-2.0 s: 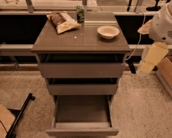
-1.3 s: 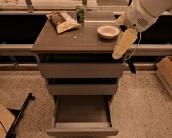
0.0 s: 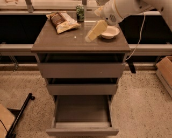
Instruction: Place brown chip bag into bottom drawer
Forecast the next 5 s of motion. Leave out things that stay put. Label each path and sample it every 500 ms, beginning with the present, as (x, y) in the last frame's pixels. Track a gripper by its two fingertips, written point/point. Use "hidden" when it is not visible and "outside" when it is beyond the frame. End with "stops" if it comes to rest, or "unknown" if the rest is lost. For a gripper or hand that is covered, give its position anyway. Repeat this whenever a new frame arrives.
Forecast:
brown chip bag: (63, 22) (63, 22) (63, 22) (63, 22) (63, 22) (63, 22) (63, 22) (62, 22) (62, 21) (61, 20) (60, 19)
robot gripper: (87, 40)/(95, 12) (76, 34)/(85, 10) (64, 29)/(76, 9) (62, 28)/(74, 9) (58, 30)/(71, 13) (57, 31)/(70, 17) (57, 31)/(70, 20) (57, 31)/(70, 21) (58, 29)/(67, 23) (60, 27)/(65, 23) (64, 24)/(65, 23)

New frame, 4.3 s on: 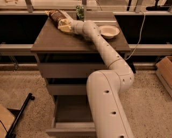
brown chip bag: (61, 20) (60, 20) (61, 19) (62, 19) (66, 18) (70, 6) (64, 4) (64, 6) (60, 15) (58, 30) (56, 45)
robot gripper: (59, 28)/(65, 23) (63, 25)/(65, 23) (65, 21)/(66, 20) (66, 17)/(68, 15) (70, 9)/(71, 7) (71, 2)/(73, 2) (66, 0)/(68, 0) (65, 0)/(67, 0) (63, 0)/(65, 0) (58, 10)/(60, 8) (56, 28)/(58, 26)

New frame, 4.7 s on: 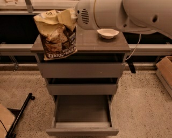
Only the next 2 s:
brown chip bag: (57, 34) (55, 50) (53, 54) (53, 47) (55, 28)
robot gripper: (57, 16)/(59, 13) (55, 35)/(57, 32) (54, 40)/(55, 37) (53, 31)/(55, 29) (55, 10)/(56, 8)

